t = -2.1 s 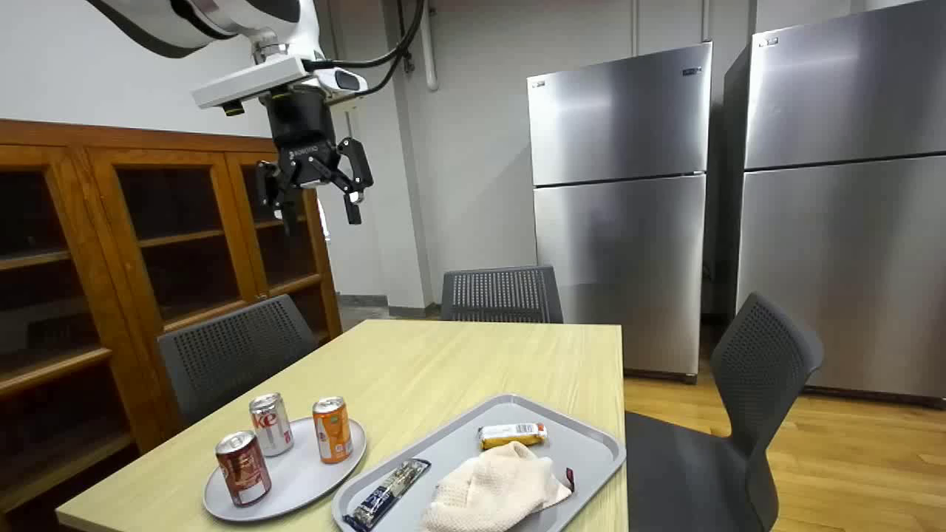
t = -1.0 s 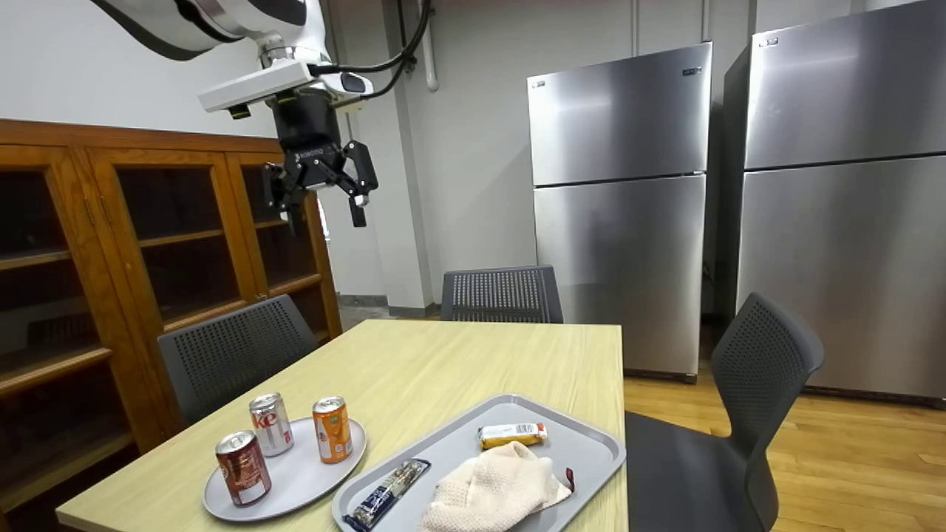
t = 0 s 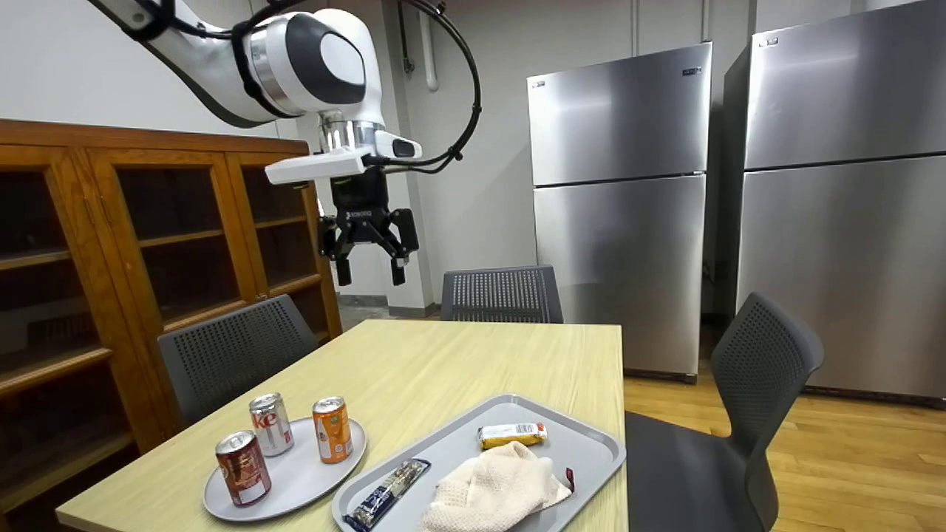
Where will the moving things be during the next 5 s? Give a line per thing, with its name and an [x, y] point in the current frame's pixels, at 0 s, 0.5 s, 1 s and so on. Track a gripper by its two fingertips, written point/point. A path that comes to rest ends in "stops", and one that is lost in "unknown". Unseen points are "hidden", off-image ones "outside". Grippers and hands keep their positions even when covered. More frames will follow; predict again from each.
gripper: [400, 284]/[349, 285] [415, 309]/[368, 307] [435, 337]/[392, 333] [449, 363]/[410, 357] [456, 395]/[423, 384] [468, 424]/[440, 407] [480, 457]/[456, 435] [494, 477]/[471, 454] [498, 489]/[476, 465] [504, 506]/[483, 480] [506, 517]/[486, 491]

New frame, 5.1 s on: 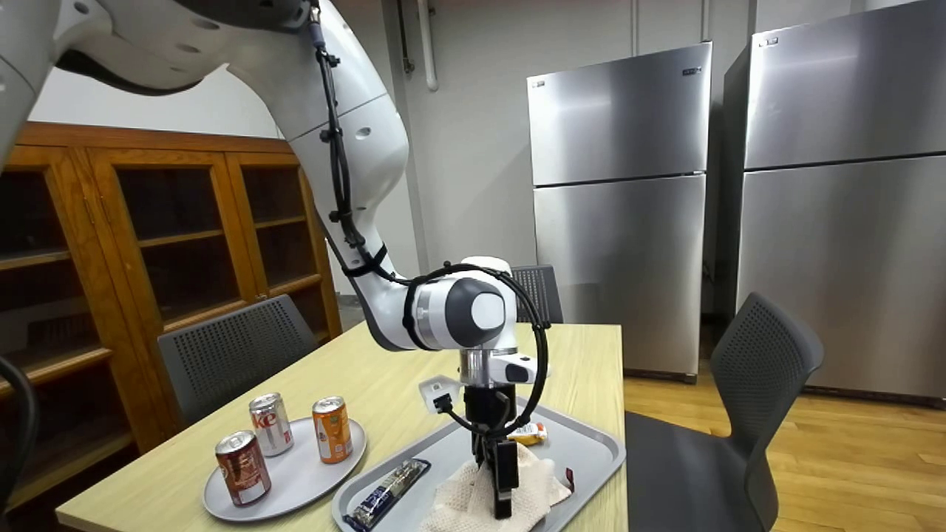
cream cloth: [492, 492] [491, 492] [473, 486] [442, 427] [425, 388] [410, 361] [415, 358] [413, 373] [412, 394] [421, 415] [421, 415]
gripper: [506, 516]/[486, 492] [494, 505]/[486, 496] [472, 482]/[470, 479] [456, 413]/[454, 411] [434, 366]/[432, 365] [421, 347]/[419, 346] [426, 345]/[423, 344] [423, 358]/[421, 357] [424, 375]/[422, 374] [431, 374]/[416, 370] [437, 363]/[416, 357]

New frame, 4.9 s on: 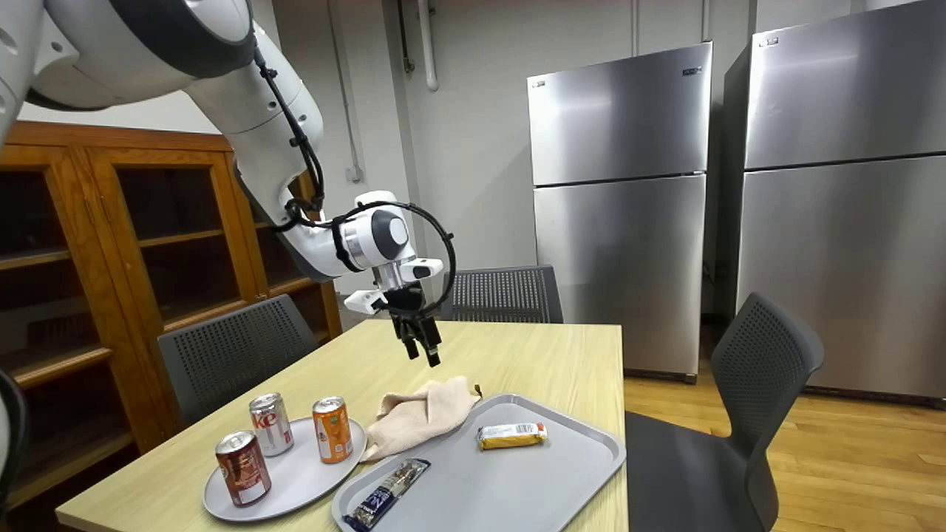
gripper: [437, 364]/[415, 358] [438, 358]/[417, 351] [445, 361]/[423, 354] [444, 361]/[421, 353] [451, 366]/[432, 354] [469, 377]/[453, 363] [485, 391]/[472, 375] [492, 408]/[485, 390] [504, 423]/[498, 404] [508, 439]/[504, 419] [508, 449]/[505, 429]

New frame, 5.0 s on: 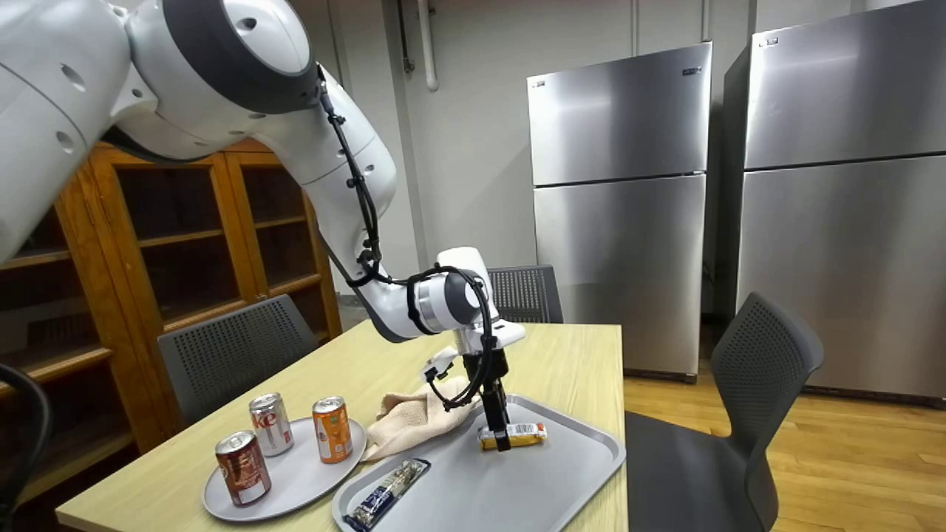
yellow and white snack bar: [511, 436] [512, 436] [513, 437] [509, 421] [492, 395] [465, 375] [437, 363] [409, 351] [386, 348] [372, 358] [357, 368]
gripper: [508, 449]/[505, 429] [510, 444]/[509, 433] [511, 444]/[510, 435] [508, 427]/[507, 418] [492, 401]/[491, 393] [466, 381]/[464, 374] [442, 362]/[439, 355] [413, 351]/[409, 345] [385, 348]/[380, 343] [365, 353]/[359, 349] [359, 368]/[353, 364]

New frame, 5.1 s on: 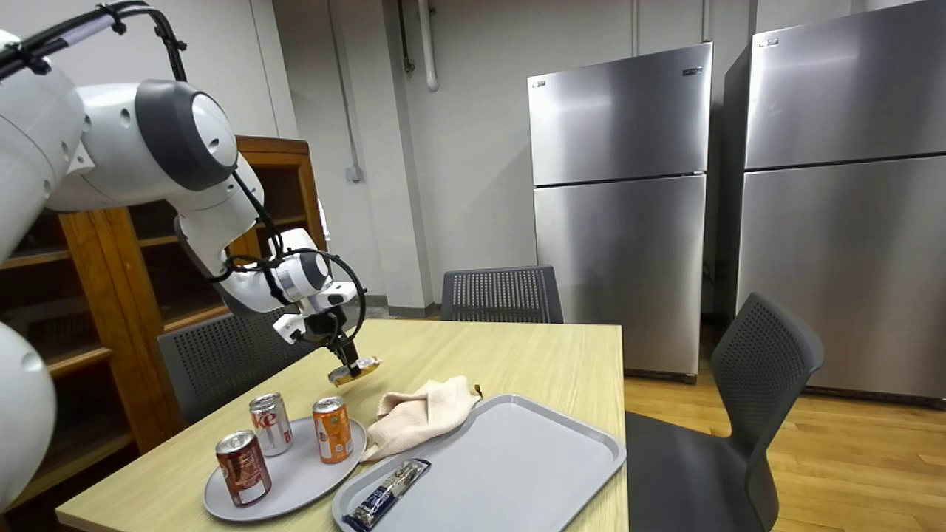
gripper: [359, 372]/[352, 369] [358, 382]/[351, 379] [368, 365]/[354, 358] [388, 346]/[374, 338] [410, 333]/[395, 324] [434, 330]/[413, 322] [457, 336]/[427, 328] [468, 347]/[435, 340] [464, 362]/[426, 356] [460, 371]/[421, 365] [460, 372]/[421, 366]

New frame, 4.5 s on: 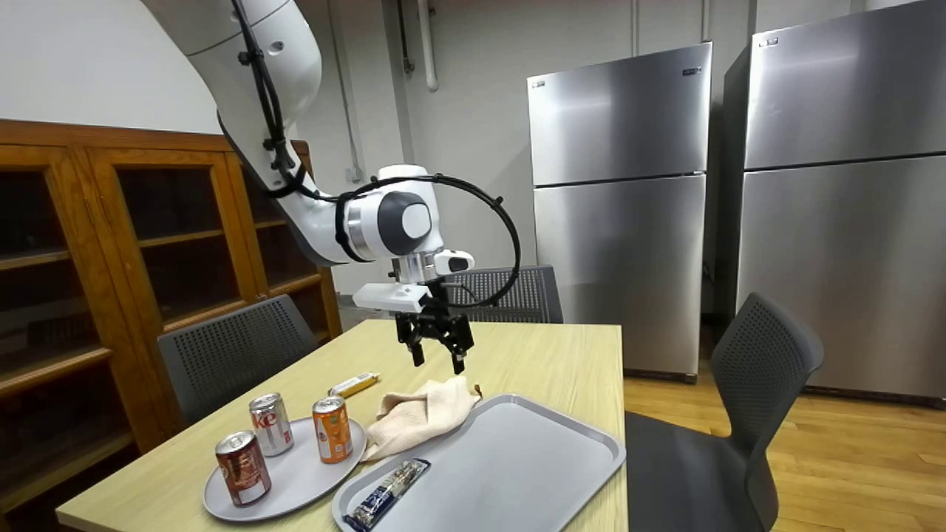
gripper: [460, 371]/[421, 365] [460, 372]/[421, 366] [453, 382]/[415, 373] [439, 398]/[401, 389] [425, 428]/[385, 415] [412, 454]/[374, 438] [406, 474]/[372, 454] [407, 498]/[373, 477] [405, 514]/[371, 492] [402, 514]/[376, 495] [397, 506]/[386, 497]

